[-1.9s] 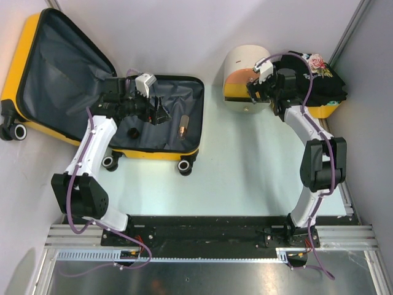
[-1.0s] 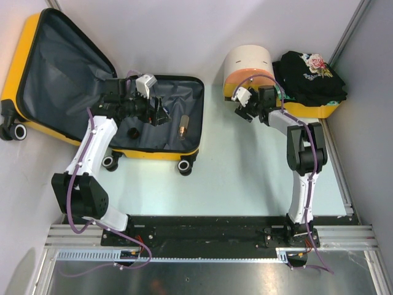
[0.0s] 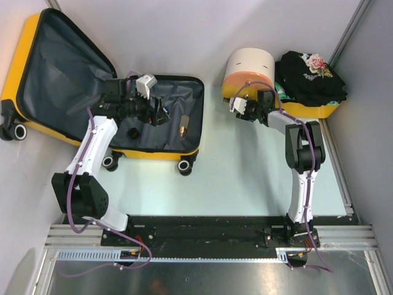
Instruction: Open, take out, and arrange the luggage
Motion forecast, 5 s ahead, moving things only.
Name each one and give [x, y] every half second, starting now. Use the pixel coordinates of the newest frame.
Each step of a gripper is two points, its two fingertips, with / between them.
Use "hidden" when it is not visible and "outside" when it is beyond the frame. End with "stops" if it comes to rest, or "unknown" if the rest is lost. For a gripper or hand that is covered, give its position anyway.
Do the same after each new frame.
grey-green drawer: [245, 106] [243, 114] [241, 120] stops
frosted bottle with gold cap: [183, 127] [183, 127] [183, 127] [183, 127] [183, 127] [183, 127] [184, 127] [184, 127] [185, 127] [188, 119] [194, 86]
robot's left gripper: [157, 113]/[170, 119] [157, 115]/[170, 121] [156, 120]/[169, 126] [154, 118]/[168, 124] [153, 116]/[168, 120] [166, 120]/[179, 122] [185, 127]/[195, 130] [180, 124]/[190, 126] [182, 128]/[189, 129] [188, 124]/[191, 124] [193, 84]/[197, 85]
robot's right gripper: [242, 115]/[244, 107] [240, 128]/[242, 120] [239, 137]/[241, 129] [242, 136]/[246, 122] [239, 132]/[246, 113] [237, 126]/[249, 107] [237, 125]/[252, 111] [238, 119]/[254, 110] [234, 114]/[250, 107] [228, 106]/[243, 102] [215, 83]/[226, 83]

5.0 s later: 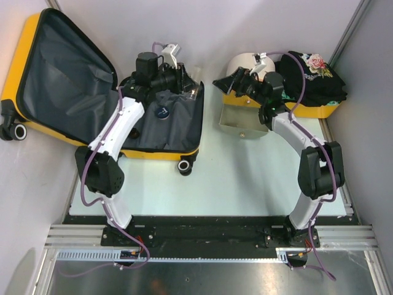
grey-green drawer: [244, 120] [244, 120] [244, 120] [244, 120] [244, 120] [244, 120] [244, 120] [244, 120] [245, 114] [245, 108] [246, 106]
frosted bottle with gold cap: [194, 83] [200, 86] [209, 85] [231, 96] [235, 108] [239, 121] [242, 123] [242, 124] hidden hidden hidden
robot's left gripper: [194, 84]/[198, 85] [202, 86]/[206, 88] [202, 84]/[211, 87] [184, 93]/[199, 96] [183, 93]/[198, 96] [182, 93]/[197, 96] [181, 91]/[197, 94] [182, 92]/[197, 95] [179, 93]/[195, 96] stops
robot's right gripper: [214, 82]/[224, 82] [201, 74]/[209, 74] [203, 76]/[206, 76] [225, 90]/[229, 87] [227, 117]/[230, 110] [233, 123]/[235, 116] [228, 121]/[231, 109] [232, 135]/[233, 133] [240, 132]/[240, 132] [244, 114]/[244, 113] [244, 109]/[248, 106]

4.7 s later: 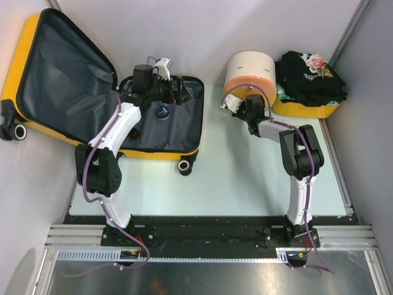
yellow drawer: [248, 98] [248, 98] [248, 98] [248, 98] [248, 99] [249, 103] [250, 106] stops
round jar with navy lid: [162, 113] [162, 113] [162, 113] [162, 113] [162, 113] [162, 113] [162, 113] [162, 113] [162, 113] [165, 110] [179, 106]
robot's left gripper: [177, 94]/[192, 97] [176, 93]/[192, 96] [177, 90]/[192, 94] [173, 90]/[189, 93] [170, 91]/[185, 93] [165, 93]/[180, 93] [157, 98]/[172, 98] [154, 110]/[170, 111] [156, 112]/[171, 115] [160, 110]/[170, 112] [176, 96]/[183, 102]
robot's right gripper: [244, 109]/[245, 107] [261, 97]/[268, 96] [250, 101]/[255, 106] [244, 98]/[249, 103] [246, 100]/[248, 101] [248, 114]/[249, 116] [244, 121]/[251, 128] [252, 120]/[262, 128] [260, 116]/[274, 120] [261, 107]/[277, 106] [235, 113]/[247, 96]

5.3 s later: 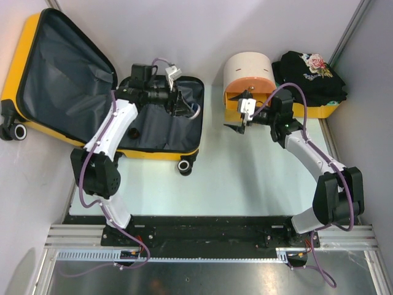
round jar with navy lid: [193, 111] [204, 130] [207, 135] [216, 128] [234, 110] [237, 100] hidden hidden hidden [242, 99] [237, 97]
robot's left gripper: [190, 105]/[194, 112] [203, 126]/[205, 133] [206, 130]/[209, 137] [206, 121]/[210, 131] [194, 98]/[202, 109] [195, 101]/[203, 110] [193, 100]/[201, 109] [192, 100]/[200, 109] [189, 99]/[197, 107] stops
robot's right gripper: [224, 123]/[229, 100] [215, 132]/[212, 113] [212, 137]/[207, 125] [217, 135]/[214, 130] [237, 113]/[238, 106] [248, 94]/[250, 89] [256, 101]/[259, 96] [262, 106]/[266, 102] [239, 106]/[250, 96] [263, 115]/[266, 114] [256, 108]/[258, 107]

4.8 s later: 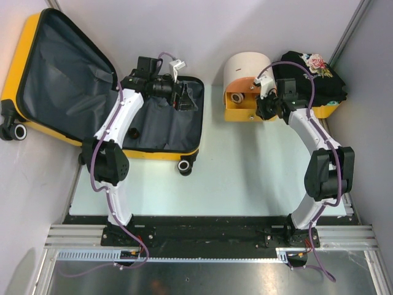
yellow drawer: [251, 108] [249, 102] [249, 100] stops
robot's left gripper: [189, 100]/[197, 108] [188, 100]/[196, 107] [185, 99]/[195, 106] [184, 98]/[194, 105] [181, 98]/[191, 106] [181, 98]/[191, 105] [177, 97]/[188, 104] [174, 96]/[186, 103] [166, 100]/[178, 105] [128, 118]/[145, 120] [127, 129]/[141, 131]
robot's right gripper: [257, 114]/[259, 113] [254, 96]/[257, 95] [260, 92]/[265, 91] [256, 98]/[260, 98] [254, 100]/[263, 101] [246, 93]/[258, 94] [248, 85]/[256, 88] [252, 91]/[254, 92] [251, 102]/[255, 103] [249, 107]/[265, 109] [243, 125]/[259, 118]

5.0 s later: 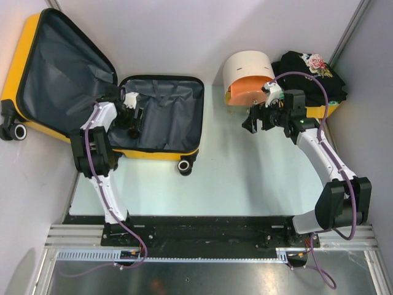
small black round compact: [133, 133] [134, 133] [134, 133] [169, 119] [192, 110] [195, 109] [196, 110] [196, 111] [195, 112] [195, 112] [196, 109]
robot's left gripper: [127, 129]/[141, 131] [131, 132]/[141, 133] [133, 131]/[141, 132] [172, 100]/[174, 100] [191, 107]/[191, 106] [196, 108]/[196, 107] [197, 109]/[196, 107] [196, 109]/[196, 108] [195, 111]/[195, 109] [195, 111]/[195, 109] [185, 106]/[187, 102]
robot's right gripper: [243, 125]/[259, 118] [242, 122]/[258, 114] [239, 117]/[255, 107] [219, 101]/[233, 82] [201, 124]/[208, 99] [192, 123]/[199, 105] [192, 120]/[200, 102] [192, 119]/[199, 104] [192, 118]/[198, 105] [193, 117]/[197, 106] [206, 104]/[212, 94]

